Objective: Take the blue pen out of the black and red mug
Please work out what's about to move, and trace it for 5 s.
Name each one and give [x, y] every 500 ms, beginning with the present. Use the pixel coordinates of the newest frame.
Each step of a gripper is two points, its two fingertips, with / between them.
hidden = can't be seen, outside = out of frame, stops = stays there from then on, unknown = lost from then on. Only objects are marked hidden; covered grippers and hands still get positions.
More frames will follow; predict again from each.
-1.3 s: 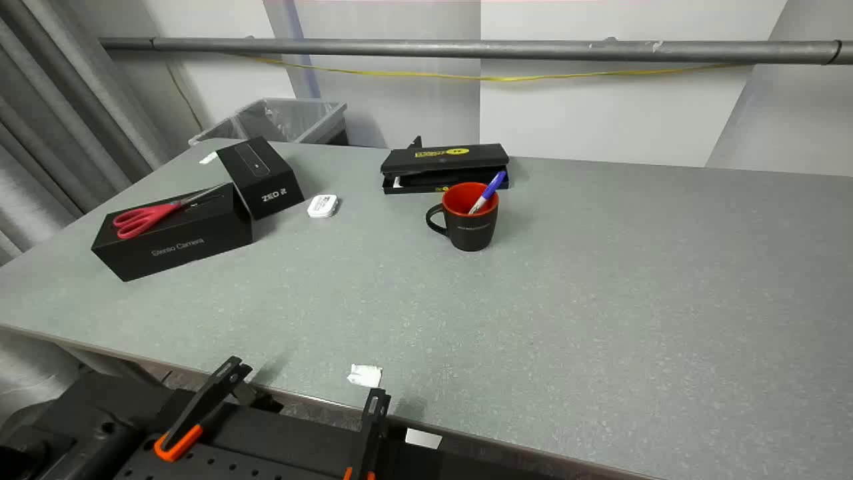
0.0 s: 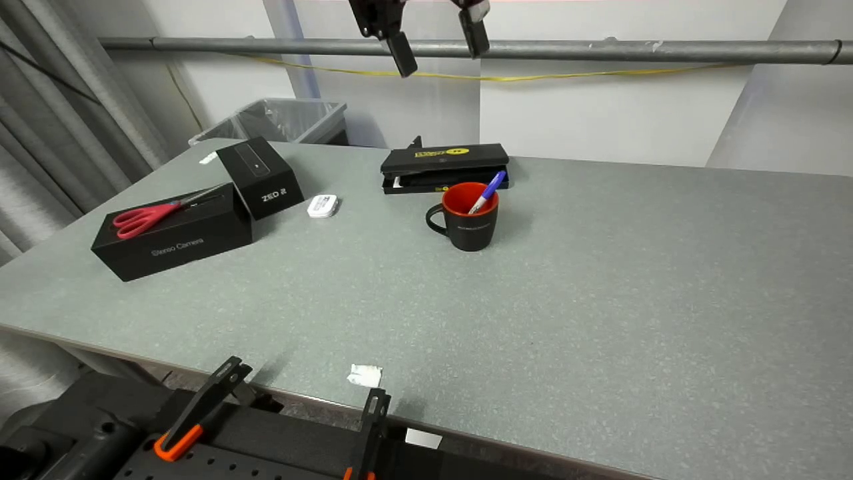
blue-capped marker pen: [478, 204] [478, 204] [478, 204] [478, 204] [478, 204] [478, 204] [478, 204] [478, 204] [478, 206] [439, 198] [394, 187]
black robot gripper: [408, 73]/[480, 55] [405, 76]/[474, 59] [426, 131]/[468, 141] [443, 141]/[482, 155] [460, 151]/[496, 169] [474, 159]/[506, 179] [486, 166]/[515, 187] [494, 175]/[513, 191] [500, 180]/[508, 187] [463, 167]/[470, 174] [418, 153]/[426, 160]

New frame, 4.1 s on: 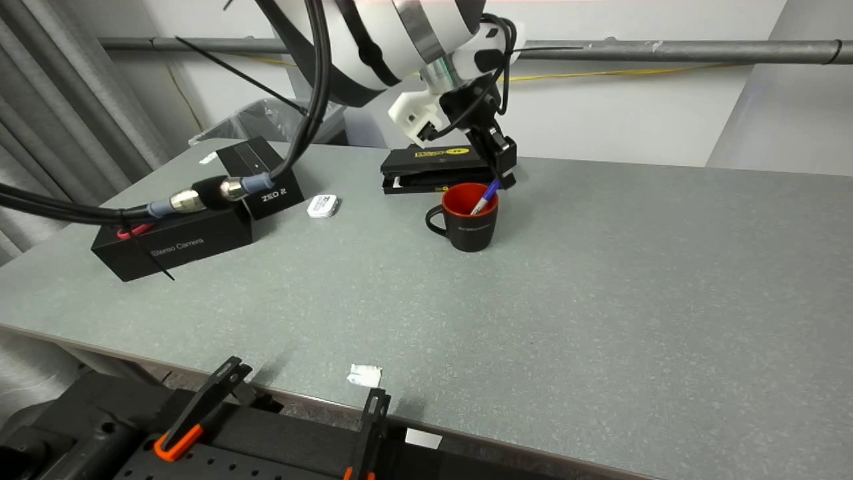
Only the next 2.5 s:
blue-capped marker pen: [478, 207] [433, 196] [388, 186] [359, 192] [364, 234] [369, 276]
black robot gripper: [501, 180]/[508, 187] [457, 165]/[464, 172] [412, 151]/[420, 158] [380, 153]/[390, 159] [371, 189]/[388, 192] [362, 226]/[387, 226]

